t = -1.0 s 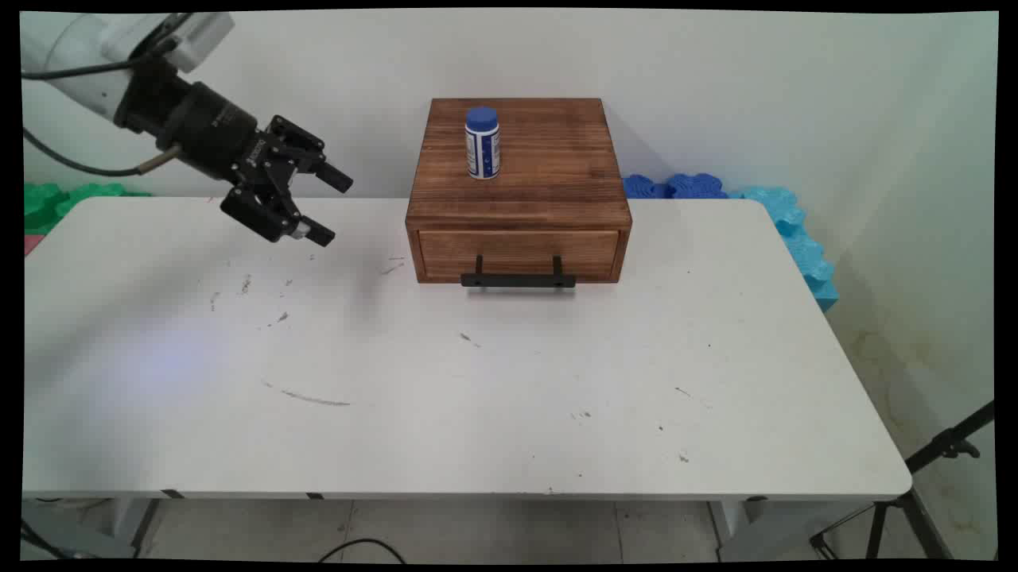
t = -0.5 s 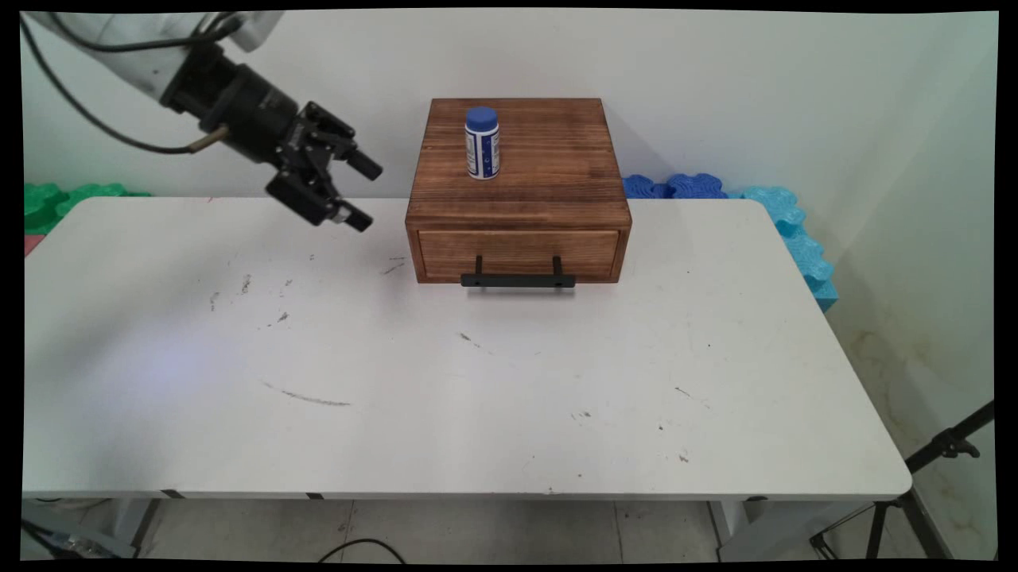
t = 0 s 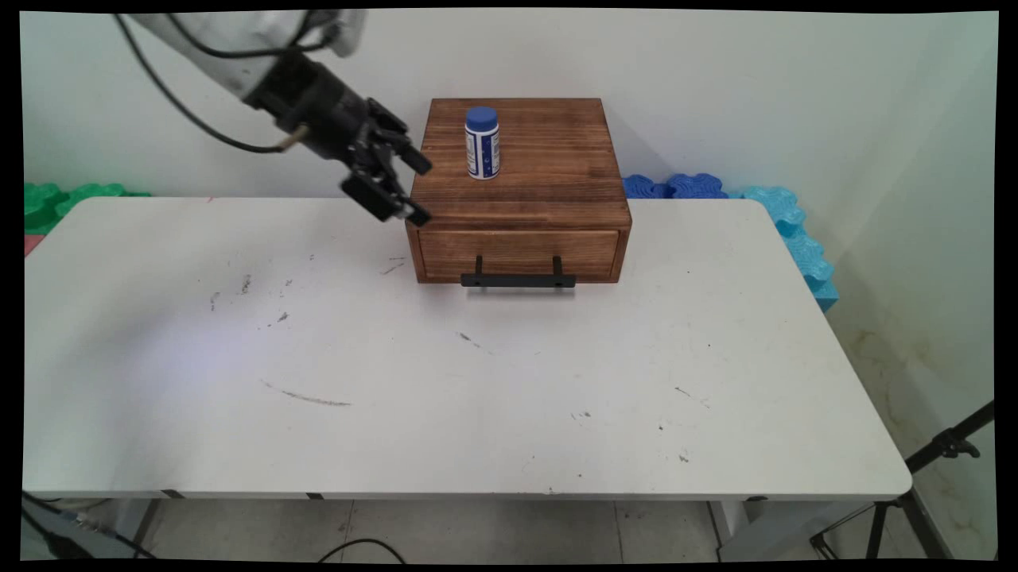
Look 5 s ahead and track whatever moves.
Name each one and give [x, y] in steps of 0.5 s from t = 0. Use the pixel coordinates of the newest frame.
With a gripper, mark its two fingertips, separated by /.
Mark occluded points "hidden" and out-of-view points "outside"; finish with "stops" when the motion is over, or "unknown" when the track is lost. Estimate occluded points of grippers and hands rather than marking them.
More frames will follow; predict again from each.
wooden drawer with black handle: [519, 211] [519, 211] [519, 211] [519, 211] [519, 211] [519, 217] [519, 229] [519, 247] [520, 268] [520, 294] [522, 313]
blue cardboard box: hidden hidden hidden hidden hidden hidden hidden [535, 245] [536, 265] [538, 289] [538, 310]
yellow snack packet: hidden hidden hidden hidden hidden hidden hidden hidden [525, 241] [525, 263] [525, 283]
black robot gripper: [426, 168]/[425, 219] [473, 192]/[474, 244] [501, 229]/[495, 278] [513, 251]/[515, 302] [522, 270]/[527, 320] [525, 284]/[533, 338] [527, 302]/[536, 360] [527, 329]/[534, 389] [527, 361]/[534, 424] [530, 395]/[539, 465] [530, 426]/[539, 500]

